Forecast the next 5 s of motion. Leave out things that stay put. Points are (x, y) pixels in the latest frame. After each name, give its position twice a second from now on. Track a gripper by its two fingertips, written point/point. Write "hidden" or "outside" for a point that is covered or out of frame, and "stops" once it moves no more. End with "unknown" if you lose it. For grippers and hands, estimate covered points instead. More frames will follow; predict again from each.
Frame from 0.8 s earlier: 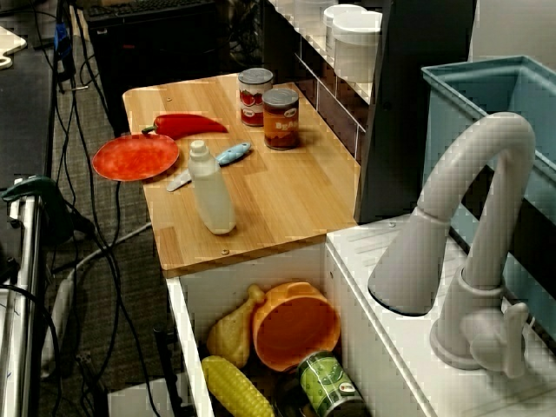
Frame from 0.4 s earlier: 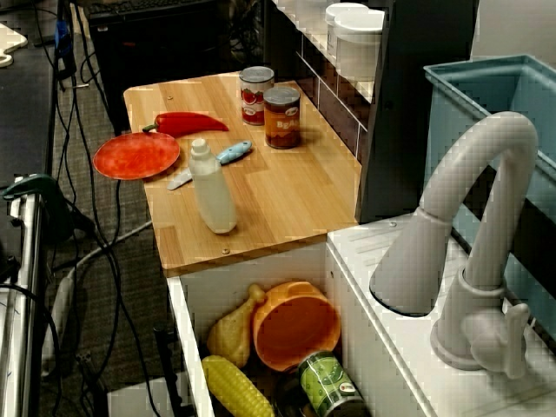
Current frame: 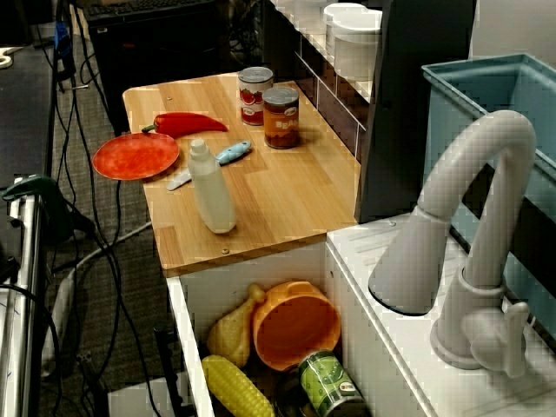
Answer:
black robot gripper: outside (97, 61)/(137, 42) (140, 102)/(176, 83) (161, 133)/(199, 110) (185, 148)/(223, 125) (195, 150)/(230, 125) (192, 163)/(227, 138) (172, 177)/(209, 153) (170, 178)/(206, 153) (173, 176)/(206, 150) (184, 180)/(212, 154)

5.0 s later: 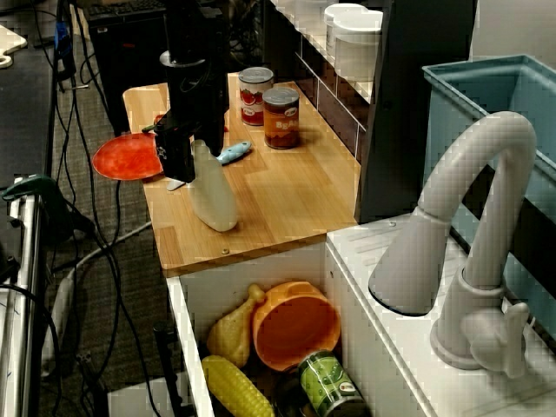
white plastic jug: (212, 189) (216, 189) (207, 183) (214, 129) (230, 84) (261, 54) (278, 33) (266, 50) (257, 65) (262, 84) (260, 101)
black robot gripper: (184, 180)/(212, 154) (196, 181)/(217, 158) (188, 174)/(208, 152) (195, 117)/(214, 97) (212, 71)/(230, 52) (246, 39)/(261, 22) (265, 19)/(278, 3) (256, 36)/(269, 20) (246, 53)/(260, 36) (251, 75)/(264, 58) (249, 94)/(263, 76)

